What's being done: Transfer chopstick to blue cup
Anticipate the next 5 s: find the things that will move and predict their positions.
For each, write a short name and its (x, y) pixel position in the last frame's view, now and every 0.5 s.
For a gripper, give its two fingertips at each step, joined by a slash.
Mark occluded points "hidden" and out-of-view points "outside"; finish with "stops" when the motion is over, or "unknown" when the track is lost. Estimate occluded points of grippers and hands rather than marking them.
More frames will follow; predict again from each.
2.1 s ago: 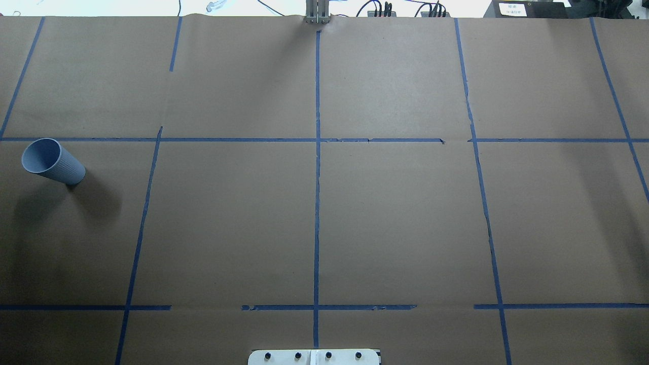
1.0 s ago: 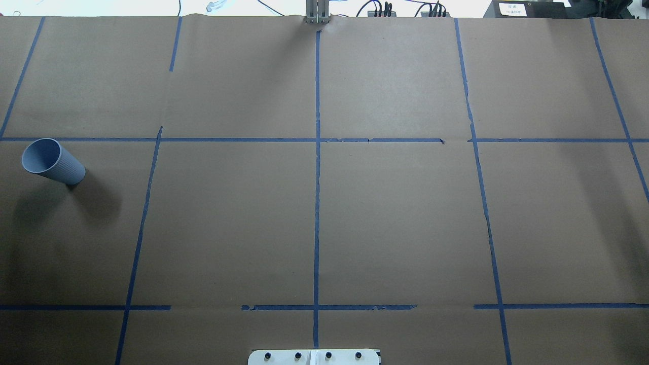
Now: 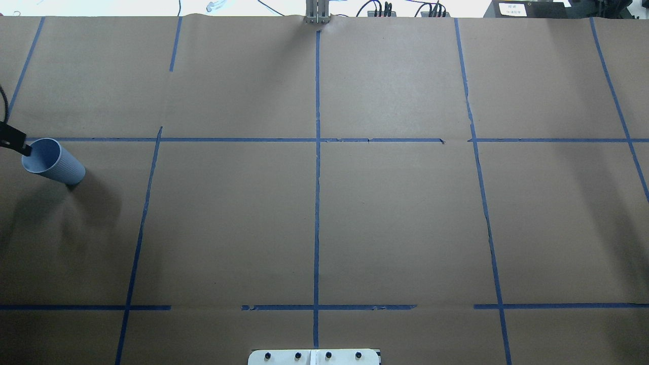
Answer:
blue cup: (53, 161) (53, 165) (103, 144) (217, 142) (305, 174) (319, 182) stops
robot's left gripper: outside/(25, 153) (19, 177)/(55, 176) (77, 157)/(82, 156) (206, 149)/(208, 148) (295, 183)/(297, 182) (304, 192)/(306, 191) (291, 185)/(312, 180) (235, 145)/(273, 132) (223, 133)/(262, 118) stops

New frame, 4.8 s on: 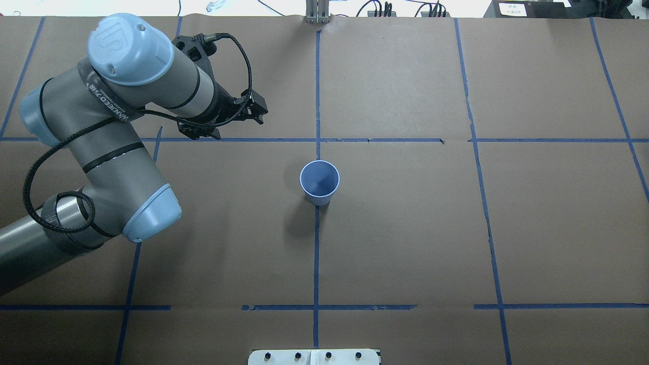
pink chopstick: hidden hidden hidden hidden hidden hidden hidden hidden hidden (479, 56) (425, 89)
robot's left gripper: (220, 134)/(259, 120) (220, 134)/(258, 120) (219, 134)/(258, 120) (220, 134)/(258, 120) (220, 134)/(258, 119) (220, 134)/(259, 119) (220, 134)/(259, 120) (220, 134)/(259, 120) (218, 134)/(257, 120) (214, 131)/(253, 117) (208, 124)/(247, 110)
robot's right gripper: outside outside outside outside outside outside outside outside outside (536, 23)/(539, 23) (386, 87)/(390, 87)

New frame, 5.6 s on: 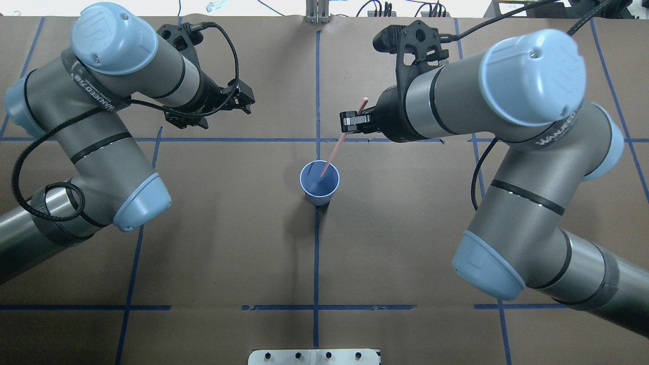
pink chopstick: (344, 138) (339, 153) (333, 166) stops
robot's left gripper: (208, 123)/(246, 110) (206, 124)/(245, 111) (206, 125)/(244, 111) (202, 123)/(241, 111) (146, 117)/(185, 112) (25, 93)/(67, 97) outside outside outside outside outside
robot's right gripper: (348, 127)/(352, 127) (343, 142)/(347, 142) (329, 153)/(349, 150) (326, 143)/(369, 136) (444, 90)/(486, 87) (578, 64)/(618, 60) outside outside outside outside outside

